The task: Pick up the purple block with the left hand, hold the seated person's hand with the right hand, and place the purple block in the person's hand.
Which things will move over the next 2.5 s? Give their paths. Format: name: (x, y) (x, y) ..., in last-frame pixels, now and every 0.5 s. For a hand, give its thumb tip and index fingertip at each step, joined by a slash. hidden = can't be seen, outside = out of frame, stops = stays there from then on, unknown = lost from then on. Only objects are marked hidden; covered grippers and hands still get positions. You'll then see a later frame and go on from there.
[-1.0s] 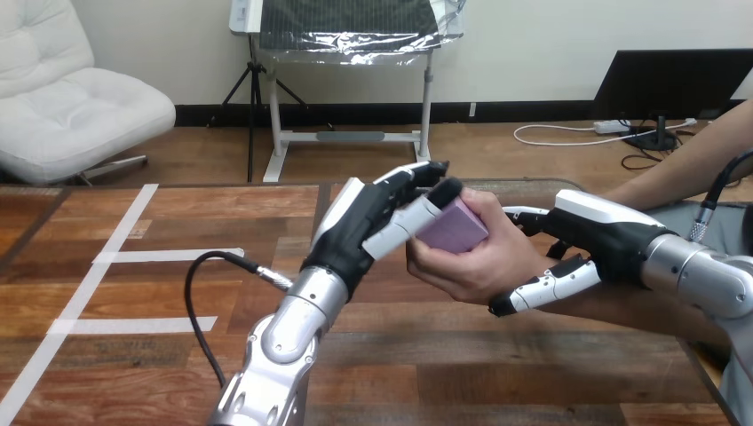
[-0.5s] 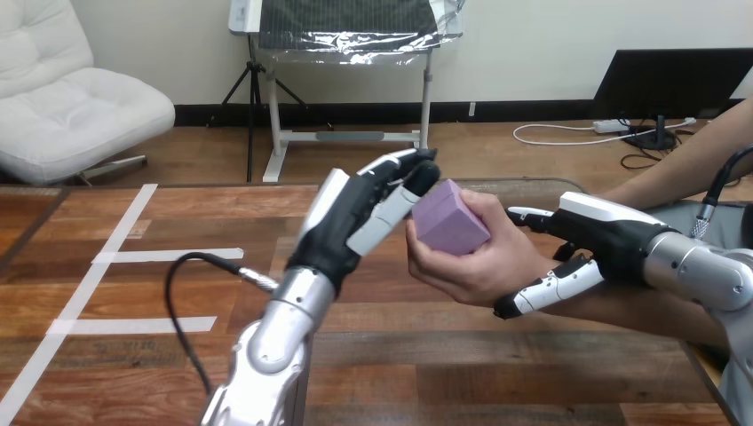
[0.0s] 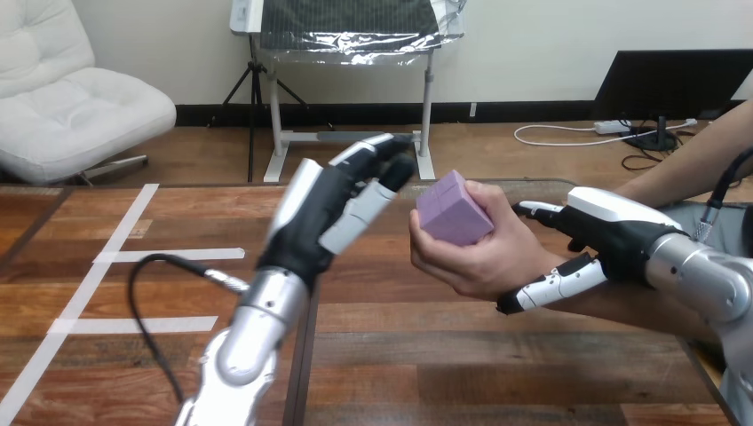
purple block: (453, 209) (458, 198) (467, 184) (471, 178) stops
left robot hand: (409, 161)/(411, 138) (361, 153)/(372, 130) (303, 158)/(319, 130) (267, 167)/(290, 131) (250, 175)/(283, 131) (233, 182)/(277, 131)
right robot hand: (498, 306)/(513, 208) (497, 290)/(520, 202) (499, 262)/(528, 185) (497, 240)/(524, 166) (491, 227)/(513, 151) (485, 214)/(502, 136)
person's hand: (466, 182)/(414, 212) (472, 173)/(420, 198) (482, 160)/(428, 182) (487, 154)/(432, 176) stops

